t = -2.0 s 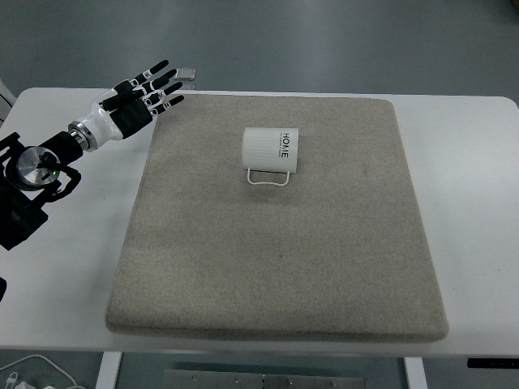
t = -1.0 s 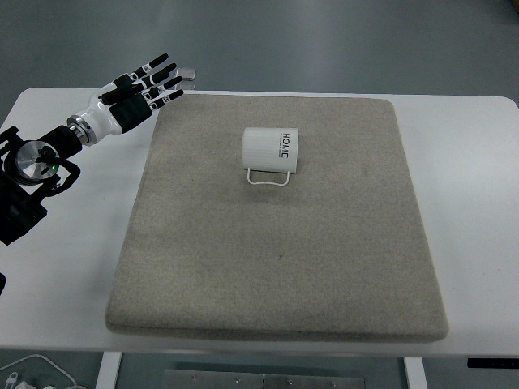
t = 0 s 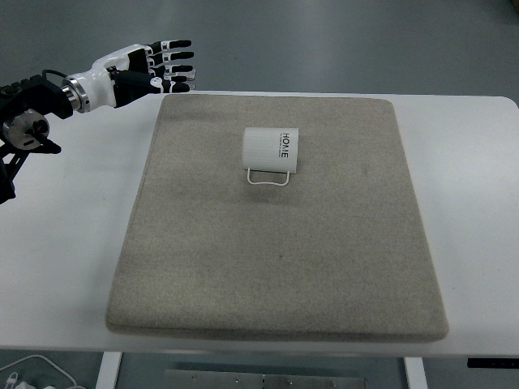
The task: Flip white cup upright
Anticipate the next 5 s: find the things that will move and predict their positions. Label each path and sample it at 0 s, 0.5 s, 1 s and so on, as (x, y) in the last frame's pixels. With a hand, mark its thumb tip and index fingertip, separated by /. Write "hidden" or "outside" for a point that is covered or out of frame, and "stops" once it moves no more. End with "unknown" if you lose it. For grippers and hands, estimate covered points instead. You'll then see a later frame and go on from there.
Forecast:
white HOME mug: (270, 152) (270, 152) (270, 152) (270, 152) (270, 152) (271, 151) (270, 151) (268, 152) (272, 145) (271, 119) (252, 97)
black and white robot hand: (189, 88)/(191, 43) (201, 107)/(212, 52) (222, 119)/(243, 60) (248, 134)/(280, 77) (262, 156)/(298, 104) (268, 168)/(302, 118) (271, 173)/(303, 124) (272, 175)/(302, 128) (275, 169)/(307, 121) (277, 143)/(301, 87) (258, 118)/(271, 56)

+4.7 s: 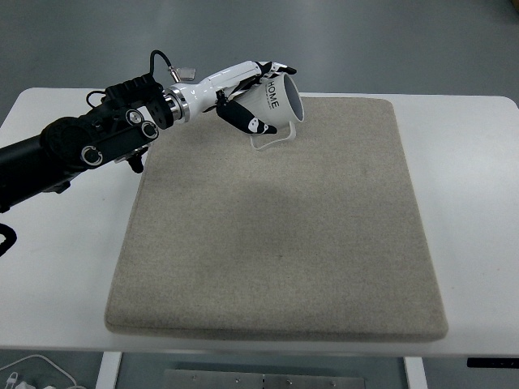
white HOME mug: (270, 106) (242, 93) (233, 118) (238, 140) (232, 140) (233, 145) (238, 166) (233, 179) (224, 182) stops
black and white robot hand: (277, 130)/(296, 71) (248, 111)/(258, 49) (233, 137)/(248, 74) (238, 157)/(252, 98) (233, 155)/(245, 99) (233, 160)/(245, 104) (237, 168)/(250, 114) (235, 170)/(253, 118) (229, 159)/(246, 104) (207, 124)/(212, 64) (175, 86)/(171, 35)

